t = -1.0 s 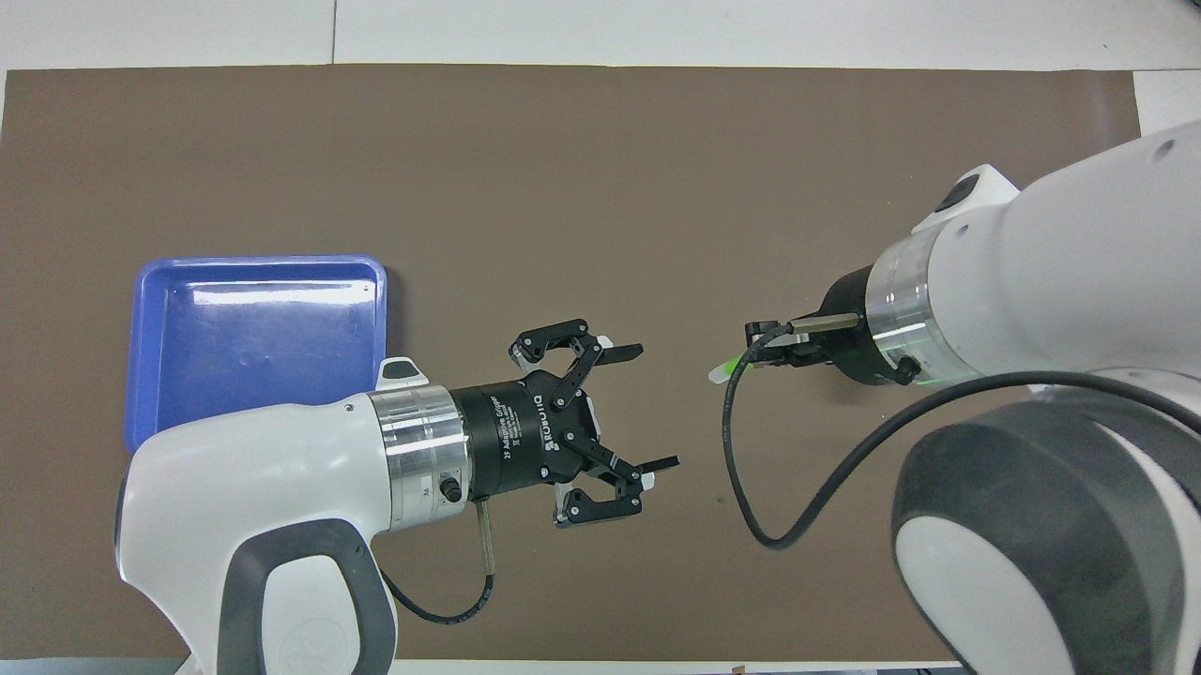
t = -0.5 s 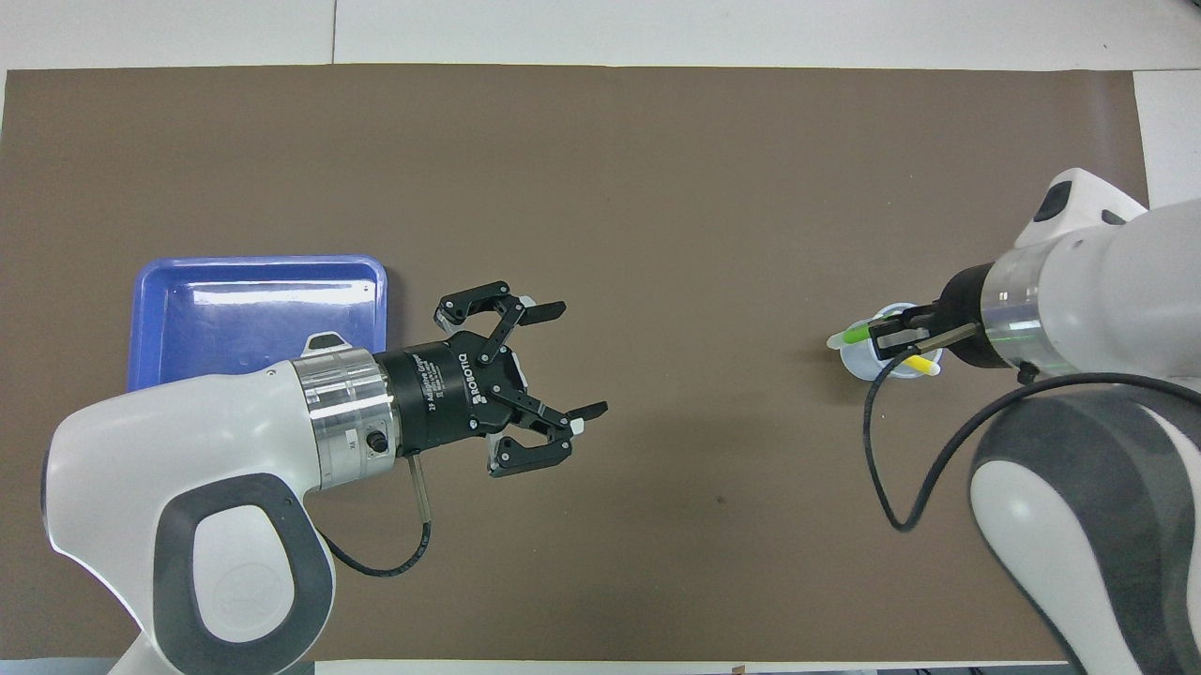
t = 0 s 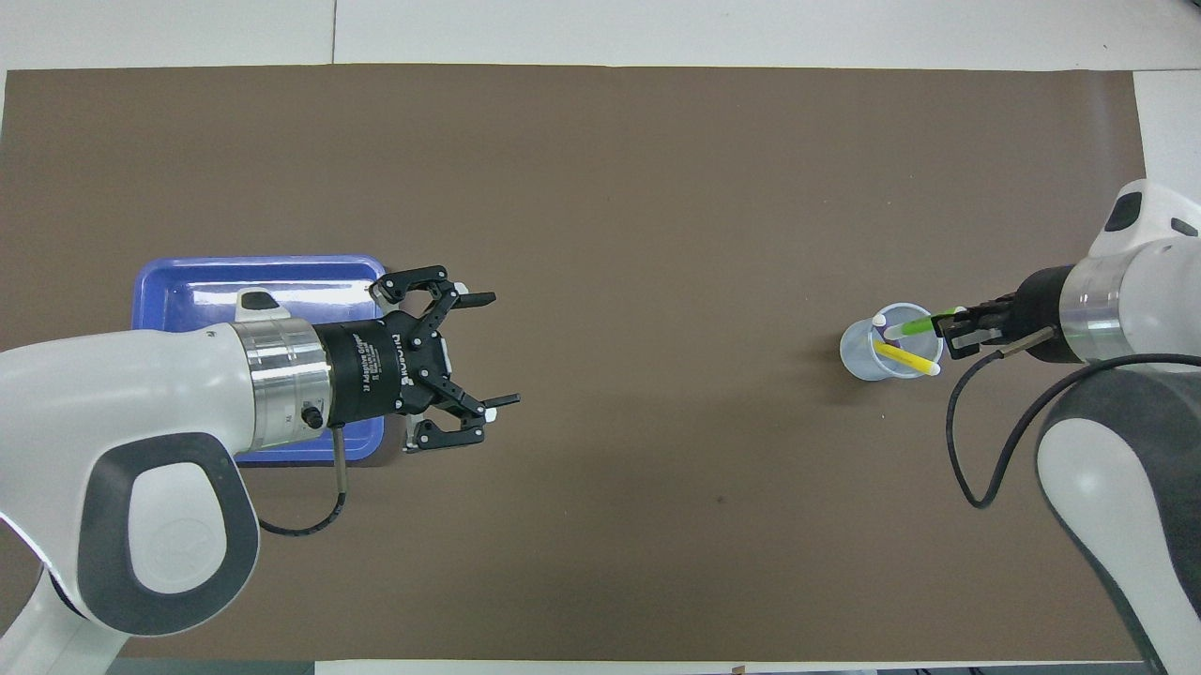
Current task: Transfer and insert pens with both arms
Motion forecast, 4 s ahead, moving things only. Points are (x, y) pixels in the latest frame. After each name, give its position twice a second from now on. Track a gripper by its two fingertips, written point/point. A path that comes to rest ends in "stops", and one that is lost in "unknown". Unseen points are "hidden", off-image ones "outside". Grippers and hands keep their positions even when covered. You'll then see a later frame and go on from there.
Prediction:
green pen: (925, 324) (915, 335) (903, 345) (890, 347) stops
robot's left gripper: (489, 302)/(513, 394) (416, 300)/(420, 390) (352, 317)/(323, 400) (251, 315)/(170, 371) (172, 360)/(72, 367) (200, 334)/(100, 329) (184, 338)/(83, 326) (196, 316)/(98, 312) (186, 315)/(86, 311)
robot's right gripper: (952, 322)/(938, 328) (937, 335)/(923, 341) (929, 346)/(916, 352) (965, 324)/(905, 346) (1031, 297)/(955, 322) (1142, 289)/(1045, 304) (1174, 288)/(1068, 293) (1165, 301)/(1059, 306) (1141, 301)/(1035, 306)

